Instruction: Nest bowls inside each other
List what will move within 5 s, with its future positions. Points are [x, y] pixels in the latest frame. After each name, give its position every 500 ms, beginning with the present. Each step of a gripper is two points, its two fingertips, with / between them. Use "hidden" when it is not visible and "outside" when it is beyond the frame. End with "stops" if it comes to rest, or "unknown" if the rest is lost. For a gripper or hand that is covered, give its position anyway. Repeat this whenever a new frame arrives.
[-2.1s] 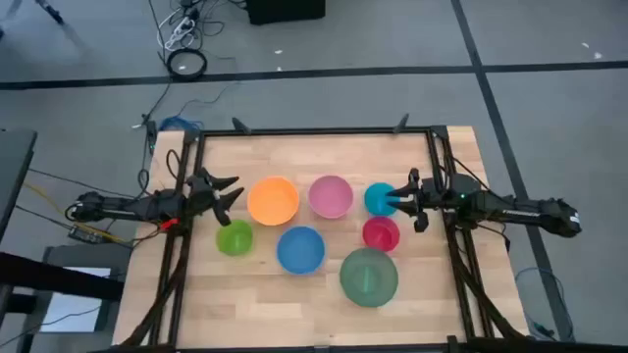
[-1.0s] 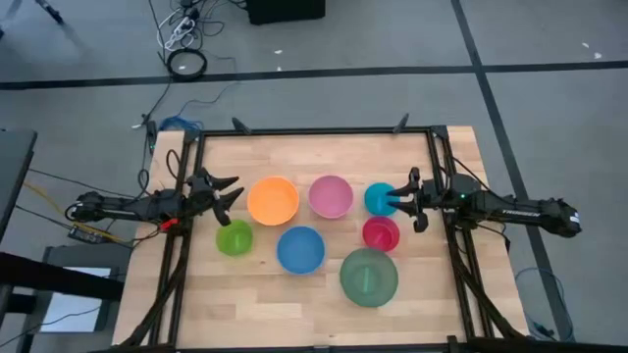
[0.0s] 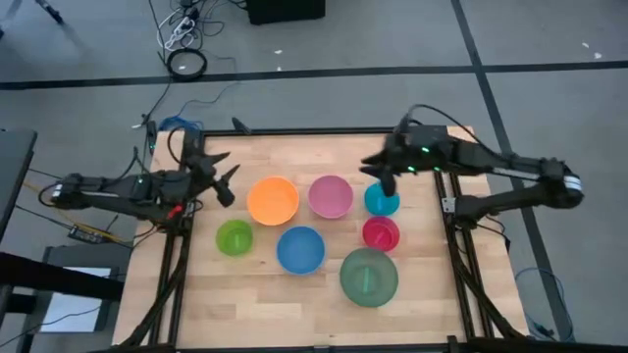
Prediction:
robot's left gripper: [233, 153]/[242, 165] [248, 143]/[258, 153] [251, 145]/[261, 155] [256, 150]/[265, 160] [258, 151]/[267, 161] [265, 158]/[272, 170] [259, 160]/[269, 169] [243, 165]/[253, 174] stops
robot's right gripper: [357, 169]/[359, 162] [308, 162]/[310, 155] [289, 164]/[290, 159] [286, 163]/[288, 156] [288, 162]/[291, 154] [288, 162]/[291, 154] [294, 161]/[297, 153] [284, 172]/[290, 163] [284, 186]/[291, 177] stops

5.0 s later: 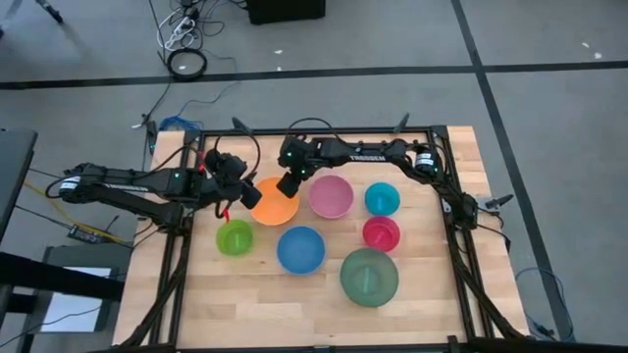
orange bowl: [274, 201] [276, 198] [277, 195] [301, 234] [323, 253] [343, 256] [368, 260] [380, 272] [377, 279] [372, 279] [372, 279]
robot's right gripper: [285, 183]/[288, 179] [286, 189]/[288, 186] [281, 178]/[281, 178] [301, 223]/[301, 222] [336, 229]/[336, 229] [347, 227]/[347, 227] [377, 230]/[377, 230] [383, 257]/[383, 257] [376, 256]/[378, 248] [353, 208]/[356, 198] [328, 210]/[330, 198]

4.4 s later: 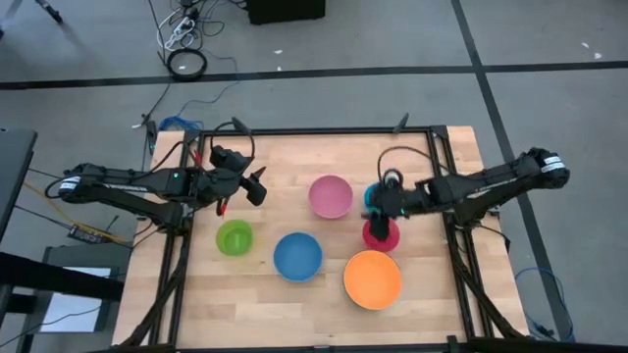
light pink bowl: [331, 196] [331, 196] [331, 195] [332, 192] [358, 211] [373, 261] [373, 283] stops
robot's left gripper: [256, 158]/[266, 167] [257, 157]/[267, 167] [256, 158]/[266, 167] [256, 158]/[266, 168] [255, 158]/[265, 168] [255, 159]/[266, 168] [257, 167]/[266, 178] [273, 208]/[280, 217] [287, 234]/[294, 240] [293, 242]/[300, 247] [299, 246]/[306, 251]
robot's right gripper: [361, 215]/[365, 205] [330, 208]/[332, 196] [327, 221]/[328, 209] [328, 216]/[329, 210] [357, 226]/[357, 226] [376, 279]/[375, 278] [366, 282]/[366, 273] [364, 256]/[365, 246] [372, 272]/[372, 260] [385, 290]/[384, 277] [387, 292]/[386, 278]

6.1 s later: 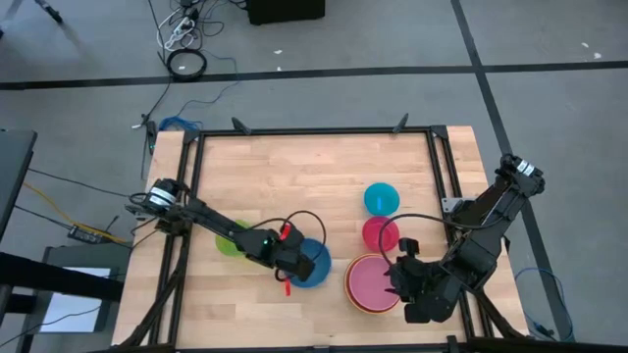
blue bowl: [306, 263] [332, 260] [351, 266] [365, 270] [366, 273] [368, 281] [369, 285] [376, 284] stops
robot's left gripper: [296, 251]/[302, 256] [331, 240]/[332, 241] [350, 243]/[351, 244] [368, 249]/[368, 250] [359, 250]/[361, 252] [362, 258]/[364, 260] [361, 259]/[365, 265] [367, 257]/[373, 267] [349, 239]/[356, 251] [320, 211]/[328, 224] [315, 210]/[324, 223]
robot's right gripper: [386, 289]/[385, 276] [389, 290]/[388, 277] [404, 277]/[406, 264] [405, 275]/[407, 262] [405, 275]/[406, 262] [405, 275]/[407, 262] [402, 273]/[405, 261] [402, 273]/[404, 260] [381, 264]/[386, 253] [370, 259]/[374, 251] [364, 257]/[368, 249]

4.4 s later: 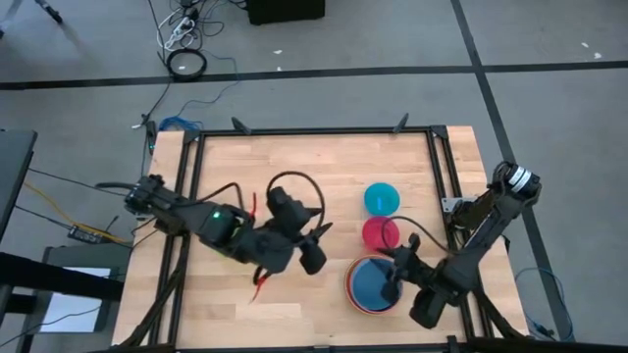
magenta bowl: [381, 234] [381, 234] [381, 234] [381, 234] [381, 234] [377, 225] [379, 238] [380, 267] [376, 282] stops
teal bowl: [382, 199] [382, 199] [382, 199] [382, 199] [382, 199] [381, 190] [380, 183] stops
robot's left gripper: [322, 210]/[331, 223] [316, 210]/[325, 223] [285, 219]/[295, 230] [278, 224]/[288, 234] [276, 224]/[286, 234] [276, 223]/[286, 233] [261, 233]/[270, 244] [253, 243]/[263, 253] [250, 243]/[260, 252] [224, 249]/[235, 253] [234, 245]/[245, 250]
robot's right gripper: [371, 258]/[376, 249] [364, 260]/[368, 252] [385, 241]/[388, 234] [371, 239]/[377, 231] [360, 240]/[367, 232] [361, 238]/[364, 235] [360, 243]/[360, 242] [381, 287]/[382, 286] [379, 290]/[381, 279] [375, 276]/[378, 265] [372, 265]/[376, 254]

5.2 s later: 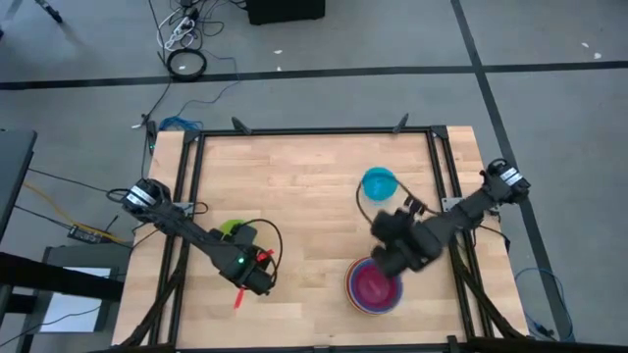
teal bowl: [380, 183] hidden hidden hidden hidden hidden [380, 274] [377, 279] [374, 284] stops
robot's left gripper: [236, 242]/[246, 247] [242, 250]/[253, 256] [253, 256]/[263, 263] [256, 252]/[266, 259] [257, 250]/[267, 257] [259, 247]/[269, 254] [259, 247]/[269, 254] [259, 247]/[269, 254] [241, 245]/[251, 252] [234, 251]/[244, 256] [240, 250]/[249, 255]
robot's right gripper: [383, 228]/[388, 219] [367, 198]/[373, 190] [365, 196]/[371, 189] [367, 196]/[371, 190] [370, 197]/[370, 197] [382, 264]/[382, 264] [382, 293]/[383, 290] [389, 306]/[389, 298] [384, 272]/[384, 263] stops

